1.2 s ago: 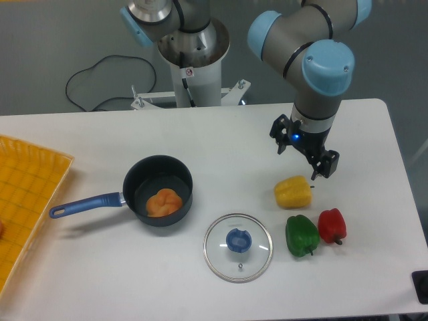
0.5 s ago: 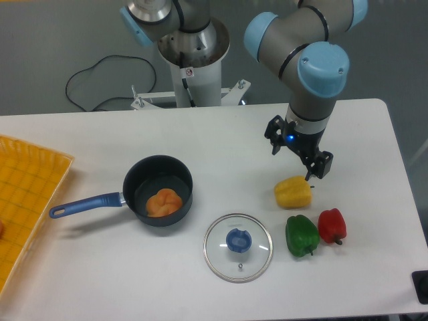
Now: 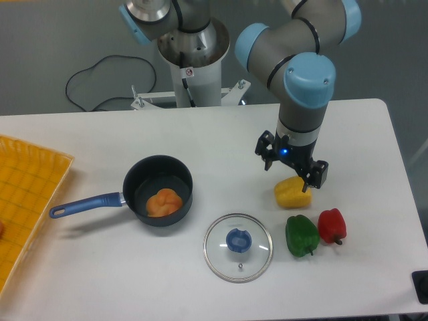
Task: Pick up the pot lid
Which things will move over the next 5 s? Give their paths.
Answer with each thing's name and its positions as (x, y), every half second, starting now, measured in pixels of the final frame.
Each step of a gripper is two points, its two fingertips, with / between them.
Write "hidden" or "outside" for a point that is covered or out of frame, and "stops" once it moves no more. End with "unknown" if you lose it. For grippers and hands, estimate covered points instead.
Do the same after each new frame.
gripper: (304, 190)/(269, 171) (303, 198)/(264, 186) (292, 209)/(252, 201) (273, 223)/(235, 217) (264, 239)/(227, 232) (260, 245)/(224, 238) (258, 247)/(222, 239) (257, 246)/(221, 237) (254, 247)/(224, 238) (249, 247)/(228, 241) (246, 245)/(232, 241)

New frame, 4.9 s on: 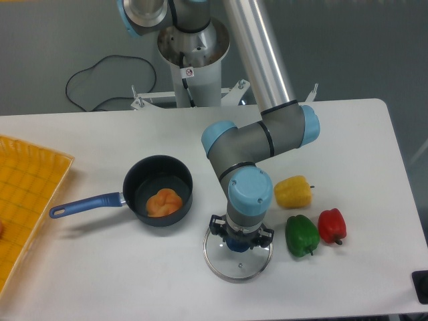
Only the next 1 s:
glass pot lid with blue knob: (238, 246) (239, 240) (241, 227)
gripper: (246, 246)/(231, 241) (247, 242)/(232, 237) (249, 225)/(233, 220)

